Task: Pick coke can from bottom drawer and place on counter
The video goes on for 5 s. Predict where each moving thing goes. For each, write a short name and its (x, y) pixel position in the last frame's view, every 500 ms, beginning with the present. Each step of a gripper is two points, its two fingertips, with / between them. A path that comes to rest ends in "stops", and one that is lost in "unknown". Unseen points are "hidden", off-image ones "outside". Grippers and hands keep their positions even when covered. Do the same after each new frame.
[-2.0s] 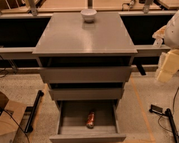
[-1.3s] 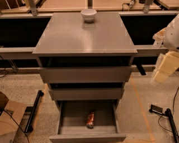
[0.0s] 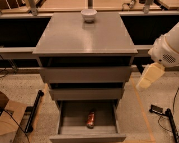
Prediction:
robot gripper: (139, 89)/(150, 53) (124, 96)/(138, 69) (110, 103)/(126, 85) (108, 104)/(124, 87) (99, 106)/(115, 93) (93, 108)/(108, 98) (89, 110)/(103, 102) (88, 109)/(102, 103) (88, 111)/(102, 106) (88, 112)/(101, 109) (86, 114)/(100, 112)

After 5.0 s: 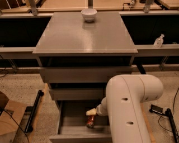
red coke can: (91, 120) (91, 120) (91, 120) (91, 120) (91, 120) (91, 120) (91, 120) (90, 118) (91, 115) (95, 114) (100, 113)
robot gripper: (86, 114)/(100, 112) (84, 115)/(98, 114) (85, 116)/(98, 116) (83, 115)/(97, 117) (82, 115)/(96, 118) (81, 117)/(95, 120) (84, 120)/(94, 121) (85, 119)/(94, 121) (87, 115)/(95, 118) (91, 114)/(100, 116) (95, 114)/(104, 115)

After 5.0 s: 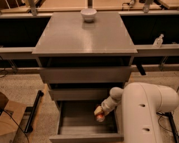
red coke can: (100, 113) (106, 114) (107, 113) (110, 113) (118, 112) (125, 110) (130, 103) (131, 100) (132, 92) (136, 77) (136, 58)
robot gripper: (95, 114)/(104, 115) (101, 115)/(110, 115) (102, 115)/(111, 115) (104, 115)/(113, 114) (111, 115)/(119, 113) (118, 112)/(124, 110) (122, 106)/(127, 104) (122, 103)/(127, 100) (123, 94)/(128, 93) (127, 81)/(132, 78) (126, 63)/(131, 60)

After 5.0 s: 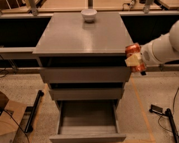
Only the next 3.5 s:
red coke can: (136, 58) (136, 54) (134, 50) (124, 42) (114, 34) (107, 28) (103, 29) (102, 31)
robot gripper: (126, 63)/(131, 60) (126, 59)/(132, 56) (124, 56)/(129, 52) (115, 47)/(121, 44) (106, 39)/(113, 35) (99, 34)/(107, 29) (96, 34)/(104, 29) (96, 35)/(104, 31)

